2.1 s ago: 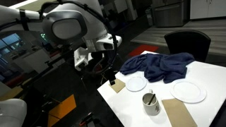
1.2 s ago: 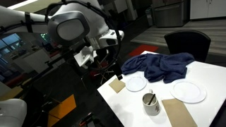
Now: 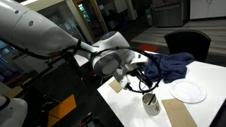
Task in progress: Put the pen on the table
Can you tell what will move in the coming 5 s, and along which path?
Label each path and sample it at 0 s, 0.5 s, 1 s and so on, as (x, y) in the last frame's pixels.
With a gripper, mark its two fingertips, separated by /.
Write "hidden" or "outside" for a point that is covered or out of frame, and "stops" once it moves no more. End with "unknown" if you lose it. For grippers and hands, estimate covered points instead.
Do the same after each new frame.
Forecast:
black pen: (151, 101) (151, 101) (151, 101) (151, 101) (151, 101) (151, 101) (151, 101) (151, 101) (151, 101) (149, 98) (148, 90)
gripper: (151, 87)/(140, 79) (153, 94)/(143, 85) (152, 94)/(142, 86) (150, 94)/(143, 89) (149, 99)/(144, 94) (150, 101)/(145, 96) (152, 100)/(147, 96) (154, 101)/(149, 96) (152, 97)/(151, 96) (153, 94)/(152, 93) (151, 84)/(150, 83)

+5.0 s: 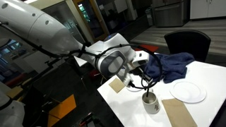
black pen: (148, 90) (139, 79) (128, 70) (124, 71) (121, 74) (120, 75) (120, 78) (121, 83) (123, 89) (126, 93) (129, 96)
gripper: (151, 84)/(150, 83) (143, 69)/(142, 68) (130, 63)/(129, 63) (123, 66)/(123, 66) (122, 72)/(122, 71) (122, 74)/(122, 73) (122, 78)/(122, 77) (123, 84)/(123, 83) (124, 91)/(125, 90) (127, 95)/(128, 93) (124, 96)/(128, 90)

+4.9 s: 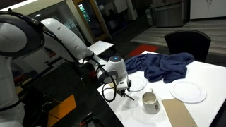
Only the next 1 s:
gripper: (125, 96)/(129, 91) (121, 93)/(127, 85) (119, 92)/(126, 82)

